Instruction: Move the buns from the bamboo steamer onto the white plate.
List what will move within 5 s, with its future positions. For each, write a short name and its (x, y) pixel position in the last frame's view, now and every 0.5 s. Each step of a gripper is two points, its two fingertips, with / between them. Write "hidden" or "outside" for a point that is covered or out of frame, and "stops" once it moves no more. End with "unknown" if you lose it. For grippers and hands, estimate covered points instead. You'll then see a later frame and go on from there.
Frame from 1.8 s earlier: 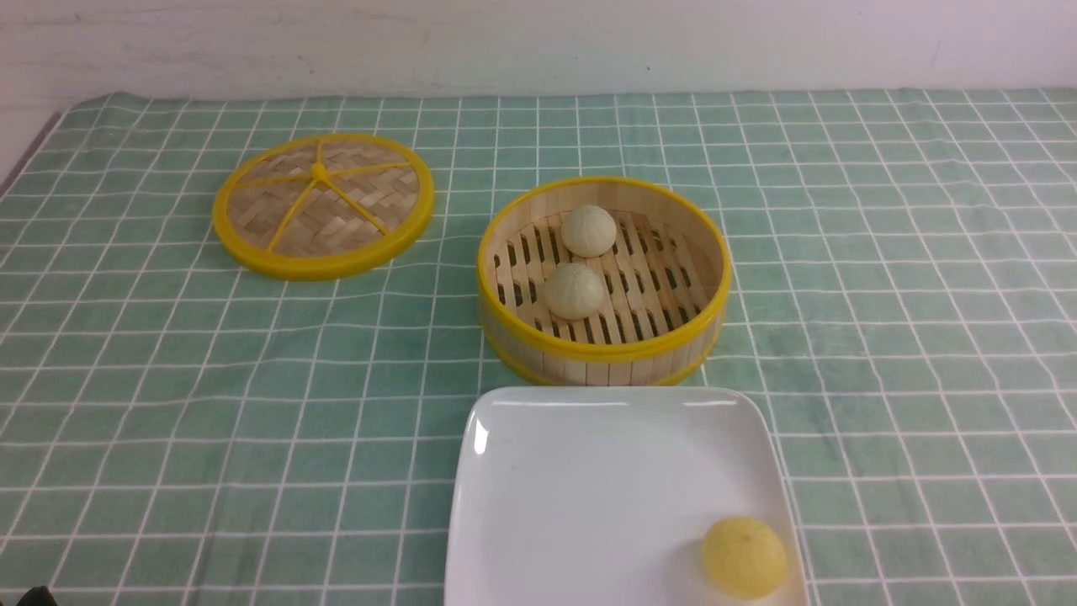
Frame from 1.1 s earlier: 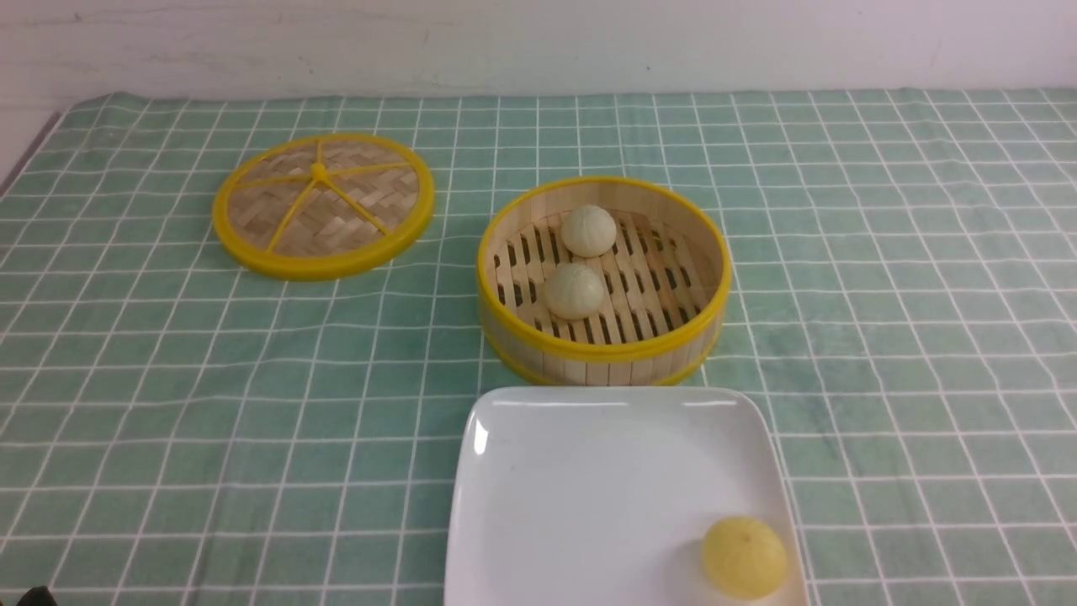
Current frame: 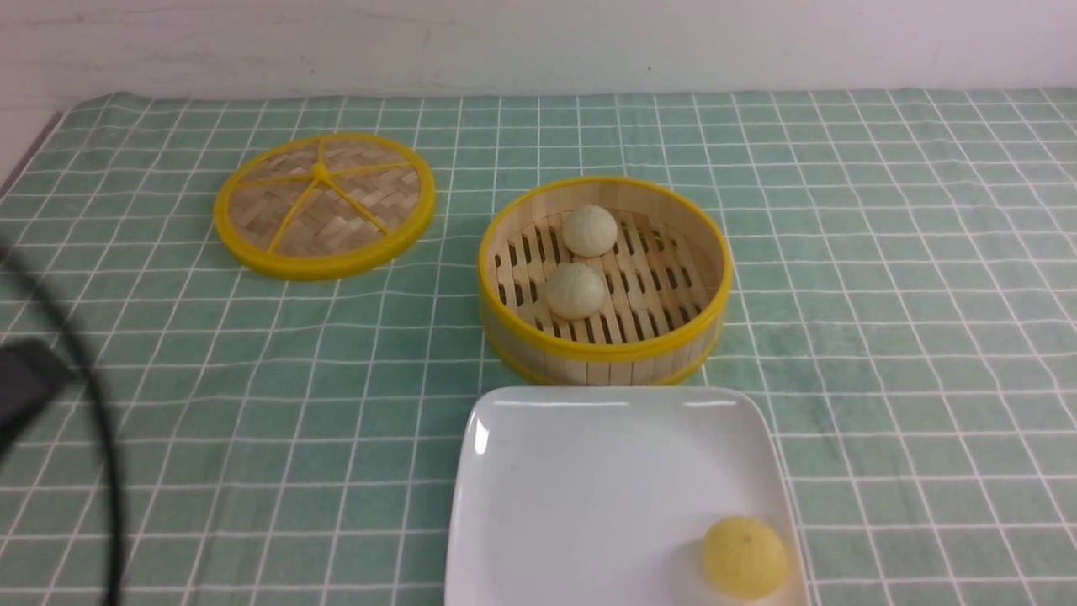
beige bun: (574, 291) (574, 291) (574, 291) (574, 291) (569, 254) (579, 338) (590, 421) (586, 454) (573, 454) stops
robot's left gripper: (8, 346)/(10, 345) (495, 375)/(495, 375) (606, 317)/(614, 316) (585, 282)/(628, 283) (602, 257)/(605, 257) (554, 374)/(558, 376) (602, 480)/(629, 489) (624, 298)/(678, 307) (592, 150)/(594, 149) (608, 208)/(653, 201) (613, 257)/(632, 255)

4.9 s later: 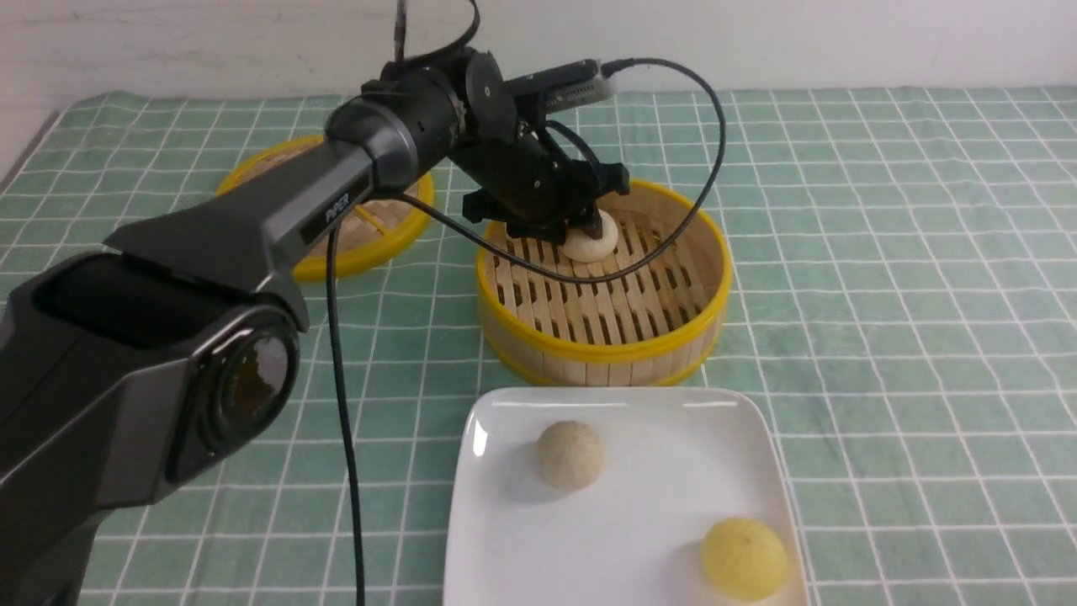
beige bun: (589, 234) (572, 138) (488, 248) (553, 553) (582, 562) stops
robot's left gripper: (606, 250)/(640, 246) (608, 142)/(612, 142) (478, 199)/(482, 199) (592, 564)/(598, 566) (572, 570)/(625, 585) (600, 428)/(649, 445) (313, 332)/(313, 333) (310, 488)/(311, 488) (285, 420)/(287, 420) (208, 486)/(212, 488) (39, 579)/(46, 578)

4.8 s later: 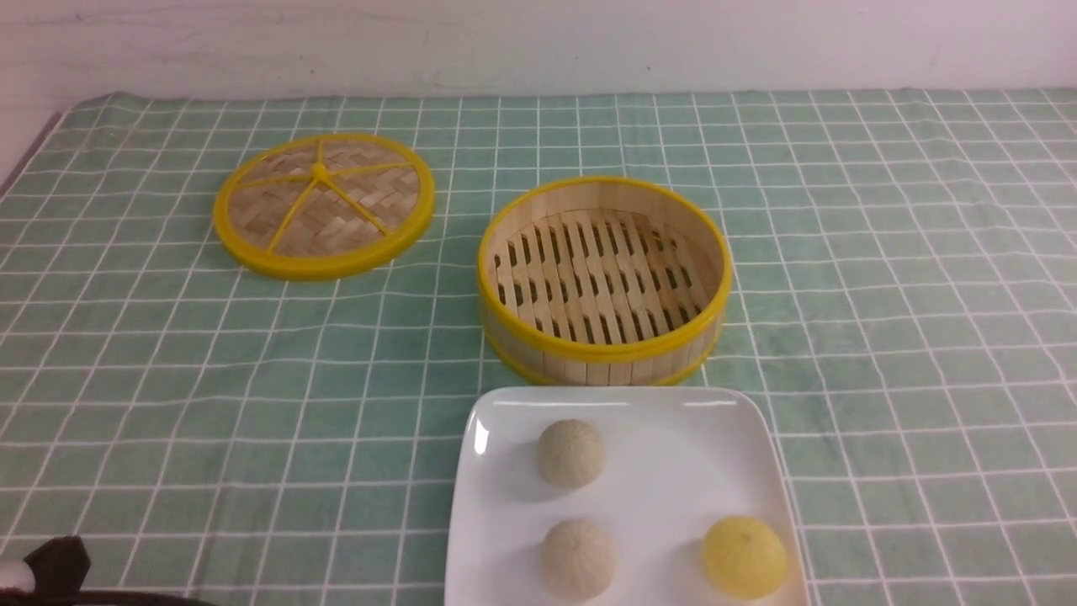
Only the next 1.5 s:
robot's left gripper: (69, 543)/(75, 543) (36, 600)/(44, 600) stops

